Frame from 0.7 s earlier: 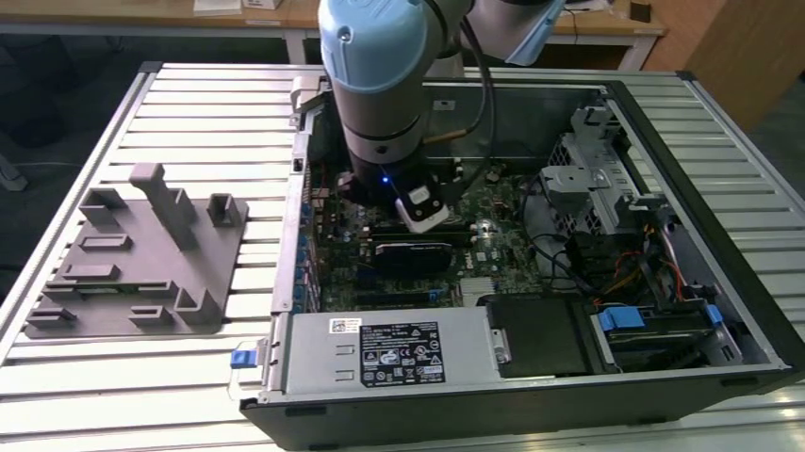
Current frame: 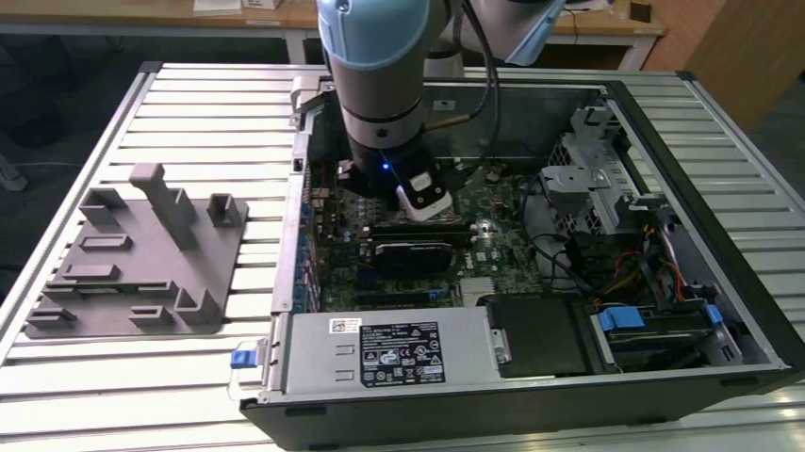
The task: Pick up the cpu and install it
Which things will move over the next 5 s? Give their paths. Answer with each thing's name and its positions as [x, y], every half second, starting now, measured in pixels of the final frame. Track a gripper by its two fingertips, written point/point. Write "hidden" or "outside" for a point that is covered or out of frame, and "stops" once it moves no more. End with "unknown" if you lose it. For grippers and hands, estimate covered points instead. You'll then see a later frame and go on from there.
gripper: [392, 205]/[392, 205] [392, 200]/[392, 200] [393, 201]/[393, 201] [397, 200]/[397, 200] [402, 198]/[402, 198] [407, 197]/[406, 197] [412, 196]/[411, 196] [417, 195]/[417, 195] [423, 193]/[422, 193] [428, 190]/[427, 190] [431, 189]/[430, 189]

